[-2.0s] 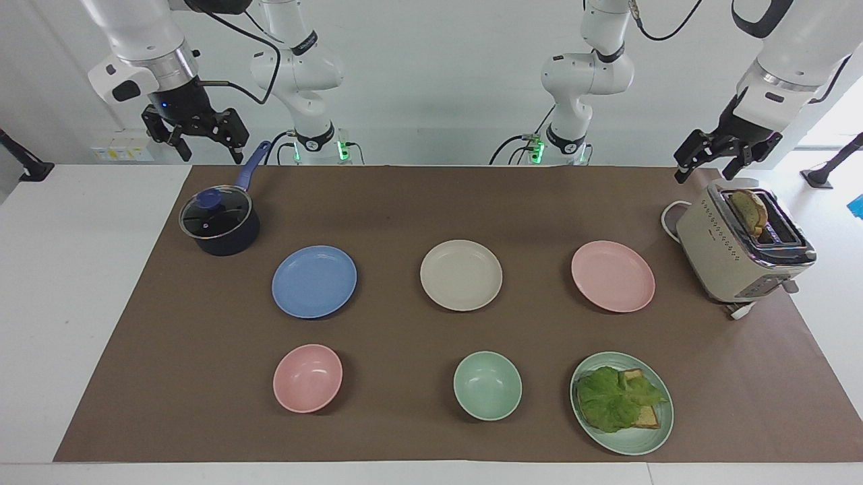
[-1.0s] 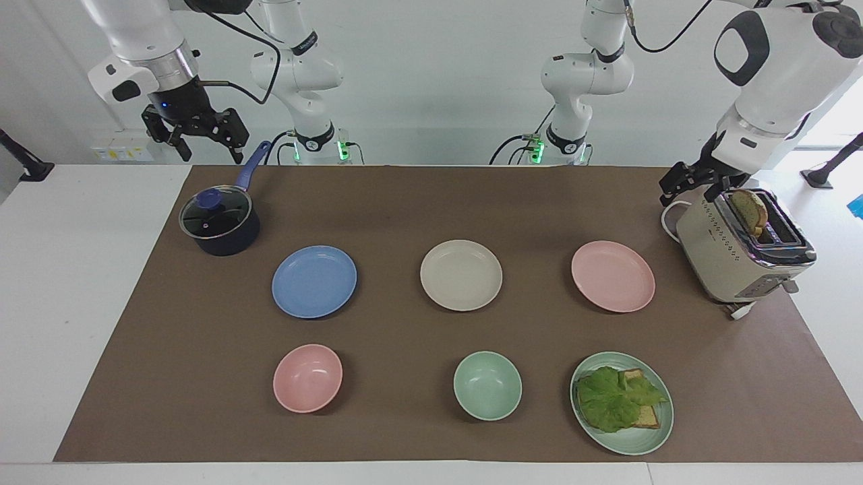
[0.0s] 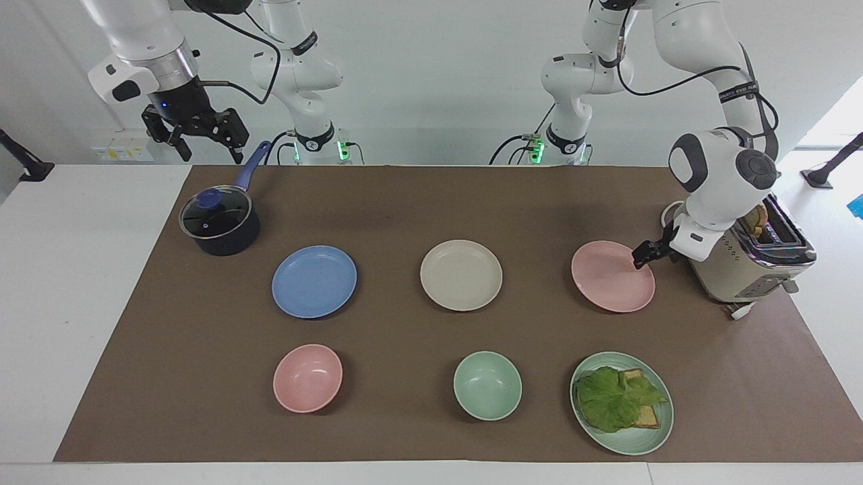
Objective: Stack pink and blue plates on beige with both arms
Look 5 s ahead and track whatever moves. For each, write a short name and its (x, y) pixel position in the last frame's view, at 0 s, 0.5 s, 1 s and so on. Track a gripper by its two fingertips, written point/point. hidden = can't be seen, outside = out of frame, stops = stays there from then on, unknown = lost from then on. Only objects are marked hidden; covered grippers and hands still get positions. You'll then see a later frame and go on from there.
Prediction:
pink plate: (612, 276) (612, 276) (612, 276) (606, 273) (588, 255) (532, 252) (485, 258) (463, 266) stops
robot's left gripper: (639, 265)/(672, 259) (635, 274)/(667, 267) (639, 273)/(655, 270) (642, 265)/(645, 265) (629, 245)/(631, 245) (571, 244)/(573, 244) (521, 250)/(523, 250) (501, 259)/(503, 259) (500, 260)/(502, 260) (489, 261)/(513, 260) (515, 271)/(549, 268)
robot's right gripper: (189, 157)/(238, 160) (189, 157)/(238, 160) (191, 157)/(240, 160) (196, 159)/(243, 163) (198, 159)/(244, 163) (200, 162)/(246, 166) (200, 161)/(246, 165) (201, 161)/(247, 165) (202, 162)/(247, 166) (202, 162)/(248, 166) (206, 176)/(250, 180)

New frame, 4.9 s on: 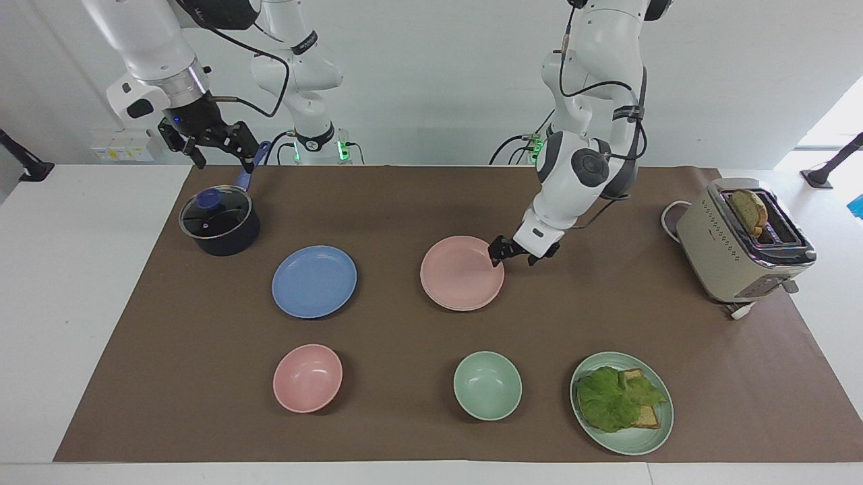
blue plate: (314, 282) (314, 282) (314, 282) (314, 282) (314, 282) (313, 279) (311, 275) (310, 264) (309, 246) (331, 238) (386, 240)
robot's left gripper: (497, 265)/(529, 263) (577, 272)/(613, 269) (628, 258)/(667, 256) (652, 223)/(696, 221) (664, 204)/(709, 202) stops
robot's right gripper: (204, 166)/(249, 170) (217, 203)/(259, 207) (224, 245)/(264, 247) (242, 269)/(279, 269) (252, 271)/(286, 270) (266, 274)/(282, 274) (273, 273)/(275, 273) (268, 263)/(270, 262) (262, 240)/(264, 239) (278, 240)/(280, 240) (343, 237)/(345, 237)

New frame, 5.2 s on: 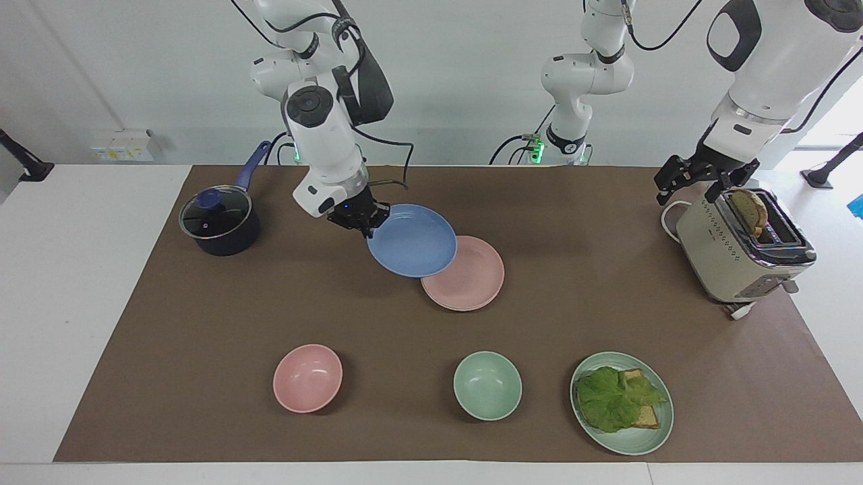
blue plate: (411, 240) (449, 248) (460, 261) (460, 268) stops
robot's right gripper: (367, 235)/(369, 235) (406, 243)/(408, 243) (421, 257)/(423, 257) (420, 262)/(422, 262) (411, 263)/(430, 262) (393, 264)/(430, 263) (339, 257)/(380, 259) (274, 226)/(316, 230) (214, 197)/(258, 201) (191, 167)/(238, 171) (195, 160)/(242, 163)

